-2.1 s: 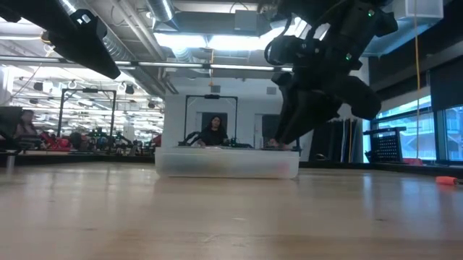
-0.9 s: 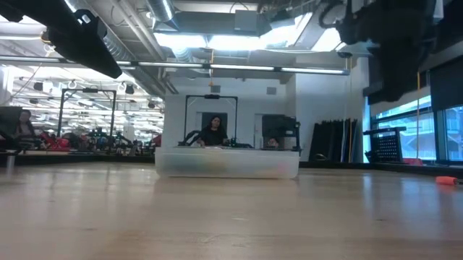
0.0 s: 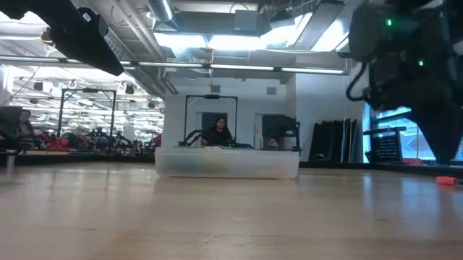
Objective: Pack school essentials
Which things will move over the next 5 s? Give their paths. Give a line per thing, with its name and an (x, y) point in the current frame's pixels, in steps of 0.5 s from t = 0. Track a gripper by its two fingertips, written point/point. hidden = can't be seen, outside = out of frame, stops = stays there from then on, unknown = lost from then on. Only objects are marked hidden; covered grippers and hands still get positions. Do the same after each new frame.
dark pencil with orange cap: (460, 182) (460, 182) (460, 182) (460, 182) (445, 170) (387, 109) (313, 104) (254, 103) (250, 118) stops
robot's left gripper: (120, 72)/(82, 30) (120, 72)/(82, 30) (120, 72)/(82, 30) (120, 72)/(82, 30) (120, 72)/(82, 30) (120, 72)/(82, 31) (124, 71)/(91, 32) stops
robot's right gripper: (445, 162)/(451, 160) (449, 175)/(456, 172) (449, 190)/(457, 188) (449, 190)/(452, 189) (407, 169)/(408, 169) (319, 83)/(320, 85) (246, 54)/(245, 55) (220, 66)/(219, 66) (216, 80)/(217, 80) (217, 83)/(217, 83) (218, 85)/(218, 86)

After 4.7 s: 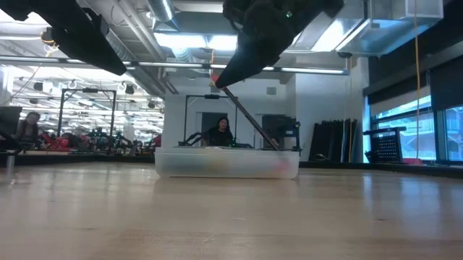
dark pencil with orange cap: (250, 120) (251, 121) (251, 121) (251, 121) (227, 171) stops
robot's left gripper: (123, 72)/(91, 33) (123, 72)/(91, 34) (126, 71)/(96, 34) (128, 69)/(103, 35) (127, 70)/(101, 35) outside outside outside outside outside outside
robot's right gripper: (219, 85)/(219, 86) (219, 85)/(219, 86) (221, 87)/(221, 88) (221, 87)/(221, 89) (220, 81)/(219, 84) (233, 25)/(226, 32) (244, 0)/(233, 10) outside/(228, 6) (234, 2)/(227, 10) stops

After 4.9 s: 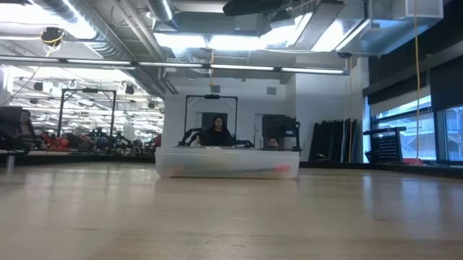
flat blue eraser: hidden hidden hidden hidden hidden hidden hidden hidden (189, 116) (191, 134) (190, 139)
robot's left gripper: outside outside outside outside outside outside outside (103, 113)/(101, 110) (191, 115)/(190, 115) (190, 133)/(190, 134) (189, 137)/(189, 138)
robot's right gripper: (234, 2)/(227, 11) (234, 1)/(227, 11) (234, 1)/(227, 11) (234, 1)/(227, 11) (235, 2)/(228, 11) outside outside/(271, 5) (282, 0)/(272, 10) (283, 2)/(273, 11) (285, 8)/(275, 16) (285, 7)/(275, 16)

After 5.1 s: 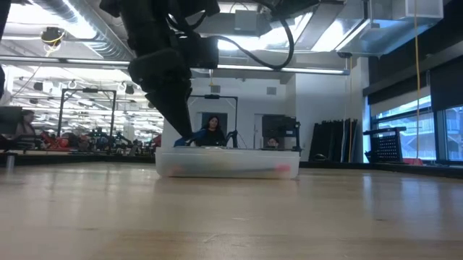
flat blue eraser: (190, 139) (186, 165) stops
robot's left gripper: (189, 137)/(189, 138) (189, 137)/(188, 138) (178, 112)/(177, 112) (177, 137)/(176, 139) (180, 138)/(179, 140) (182, 142)/(181, 144) (183, 153)/(182, 156) (181, 154)/(180, 157) (180, 156)/(179, 159) stops
robot's right gripper: (285, 7)/(275, 16) (286, 20)/(276, 26) (283, 73)/(281, 76) (278, 103)/(279, 104) (268, 134)/(271, 134) (270, 157)/(274, 157) (257, 160)/(260, 160) (255, 158)/(256, 158) (254, 159)/(254, 157) (250, 167)/(249, 165) (248, 164)/(246, 162)

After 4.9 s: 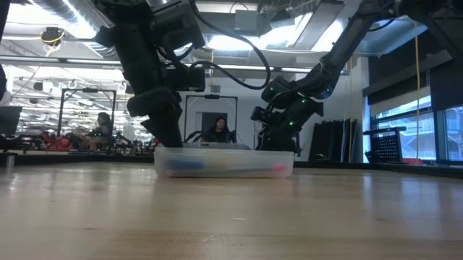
dark pencil with orange cap: (224, 171) (219, 172) (215, 173) (211, 173) (211, 173) (211, 173) (213, 173) (219, 174) (227, 175) (235, 176) (242, 176)
flat blue eraser: (185, 165) (179, 166) (173, 167) (166, 168) (165, 170) (165, 170) (165, 170) (171, 171) (179, 172) (188, 172) (198, 173)
translucent plastic pencil box: (224, 161) (217, 160) (210, 159) (203, 158) (204, 163) (204, 163) (208, 163) (215, 164) (222, 163) (228, 162) (235, 161)
robot's left gripper: (179, 157)/(178, 159) (176, 159)/(174, 161) (177, 153)/(174, 155) (174, 136)/(171, 137) (98, 121)/(96, 126) (107, 151)/(106, 158) (125, 159)/(124, 165) (137, 158)/(136, 164) (144, 157)/(143, 164) (149, 157)/(148, 163) (152, 148)/(151, 156)
robot's right gripper: (248, 165)/(247, 164) (244, 159)/(241, 157) (235, 153)/(231, 150) (233, 152)/(230, 149) (234, 152)/(230, 149) (239, 158)/(236, 154) (241, 159)/(238, 156) (247, 163)/(245, 161) (249, 169)/(248, 169) stops

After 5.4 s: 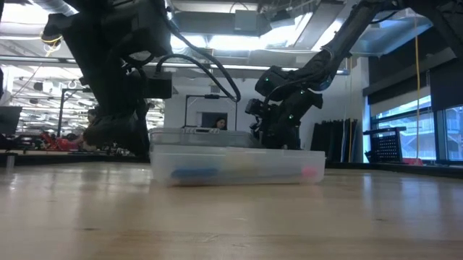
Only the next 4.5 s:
dark pencil with orange cap: (242, 176) (232, 173) (213, 179) (203, 180) (197, 181) (195, 181) (195, 181) (195, 181) (195, 181) (195, 176)
flat blue eraser: (195, 173) (182, 171) (153, 172) (135, 172) (126, 172) (123, 172) (122, 172) (122, 172) (122, 172) (141, 168)
translucent plastic pencil box: (234, 159) (226, 153) (209, 146) (199, 146) (195, 138) (192, 145) (190, 154) stops
robot's left gripper: (151, 148)/(149, 156) (144, 149)/(142, 157) (143, 149)/(140, 157) (134, 114)/(131, 120) (116, 72)/(114, 74) (114, 58)/(114, 57) (115, 53)/(114, 50) (135, 85)/(132, 81) (138, 131)/(133, 133) (153, 135)/(151, 141)
robot's right gripper: (245, 164)/(241, 161) (241, 148)/(236, 145) (242, 140)/(235, 139) (242, 141)/(233, 139) (242, 124)/(233, 122) (247, 116)/(233, 112) (255, 72)/(238, 75) (250, 93)/(236, 97) (244, 133)/(231, 133) (231, 144)/(227, 141)

